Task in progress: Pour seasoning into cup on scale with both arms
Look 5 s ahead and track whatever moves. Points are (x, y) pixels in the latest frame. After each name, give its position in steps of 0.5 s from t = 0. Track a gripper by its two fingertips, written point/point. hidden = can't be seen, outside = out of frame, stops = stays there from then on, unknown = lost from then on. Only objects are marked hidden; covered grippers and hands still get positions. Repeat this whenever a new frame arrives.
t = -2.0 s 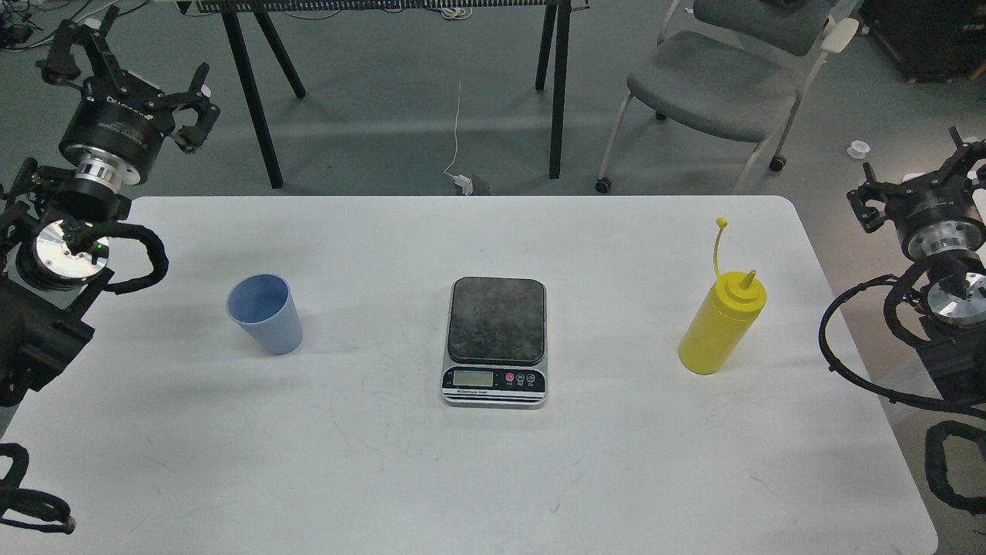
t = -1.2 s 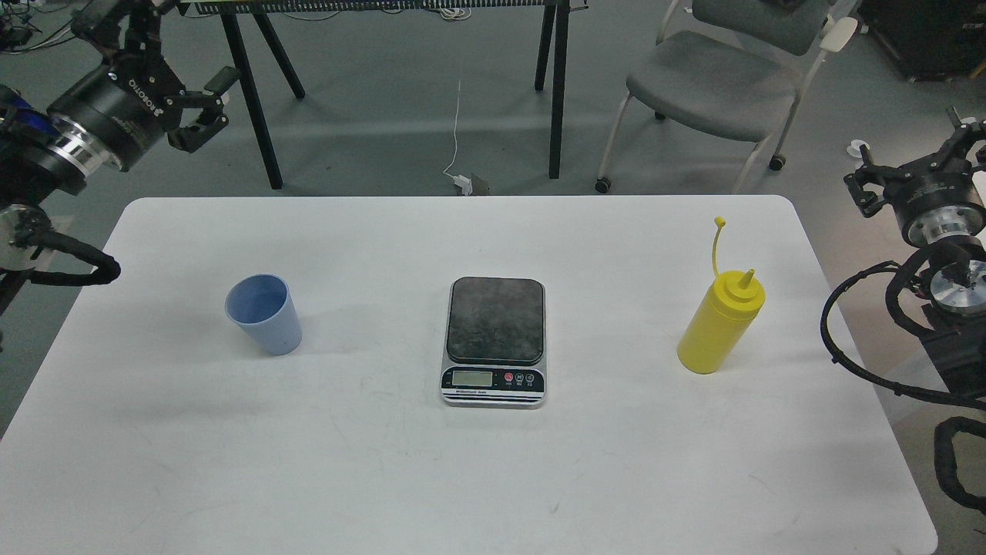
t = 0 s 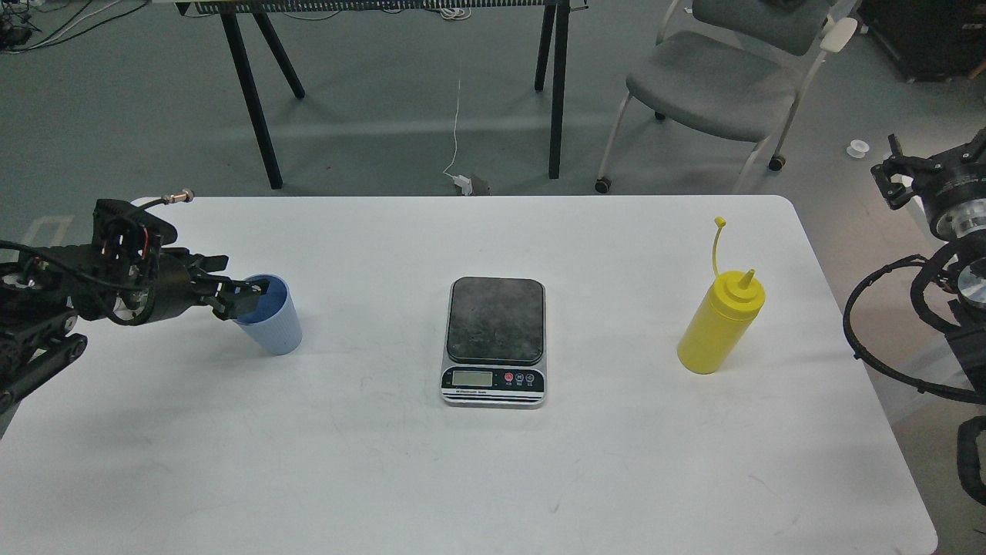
blue plastic cup: (265, 315) (271, 315) (375, 239) (494, 296) (507, 294) stops
yellow squeeze bottle: (721, 321) (721, 321) (721, 321) (721, 321) (721, 321) (721, 321) (721, 321) (721, 321) (721, 321) (725, 312) (737, 227)
robot's left gripper: (264, 284)/(234, 266) (259, 293)/(257, 292) (352, 217)/(350, 215) (488, 272)/(485, 269) (498, 279)/(485, 267) (520, 185)/(474, 179) outside outside/(323, 7) outside/(317, 12) outside/(308, 24) outside/(304, 31)
robot's right gripper: (984, 99)/(898, 133) (984, 100)/(898, 133) outside/(923, 134) outside/(940, 135) outside/(939, 136) outside/(973, 160) (921, 200)/(843, 240) (810, 314)/(744, 340) (763, 329)/(700, 348) (745, 294)/(695, 307) (757, 194)/(728, 207)

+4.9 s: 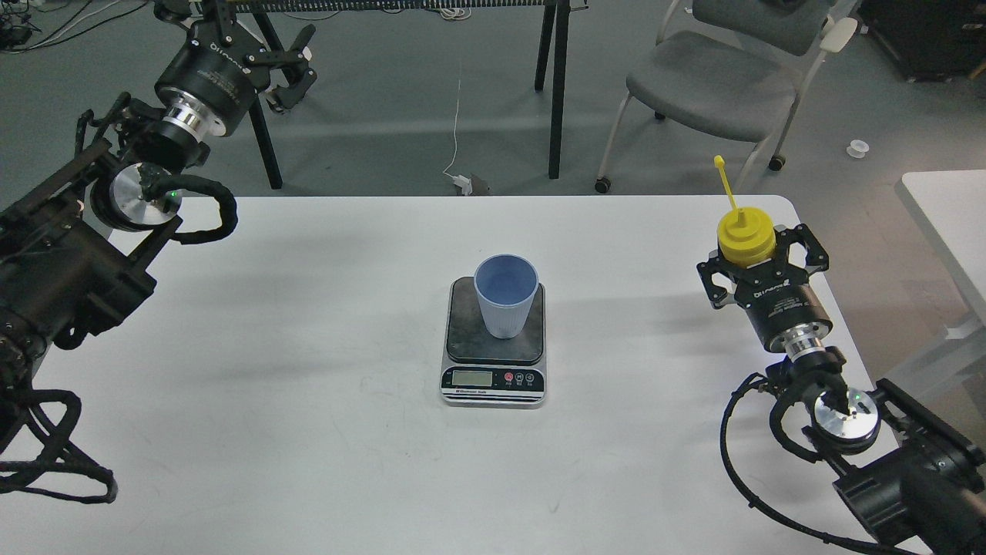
yellow squeeze bottle: (744, 251) (706, 111) (564, 105) (529, 137) (542, 126) (677, 102) (738, 166) (736, 264) (728, 305) (731, 322) (734, 339)
robot's left gripper: outside/(305, 27) (220, 16)/(286, 74) (217, 52)/(282, 106) (218, 56)/(283, 108) (220, 57)/(284, 109) (216, 45)/(283, 98) (203, 29)/(275, 81) (205, 33)/(277, 85) (221, 42)/(288, 95) stops
robot's right gripper: (749, 223)/(720, 233) (674, 82)/(660, 110) (516, 121)/(532, 127) (473, 192)/(491, 183) (485, 134)/(504, 132) (637, 45)/(634, 71) (738, 123)/(712, 144) (735, 233)/(706, 246) (728, 277)/(701, 285) (734, 289)/(690, 301) (751, 301)/(686, 319)

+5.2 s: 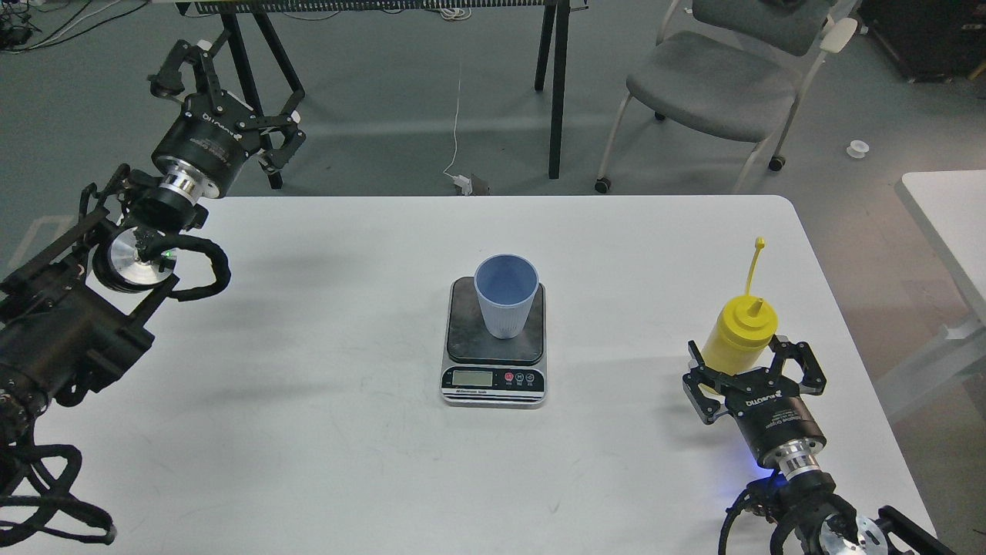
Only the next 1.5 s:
robot's left gripper: (228, 38)/(294, 93) (229, 34)/(296, 89) (218, 30)/(288, 83) (198, 35)/(272, 84)
robot's right gripper: (759, 320)/(694, 337) (814, 379)/(746, 401) outside/(935, 218) outside/(929, 118)

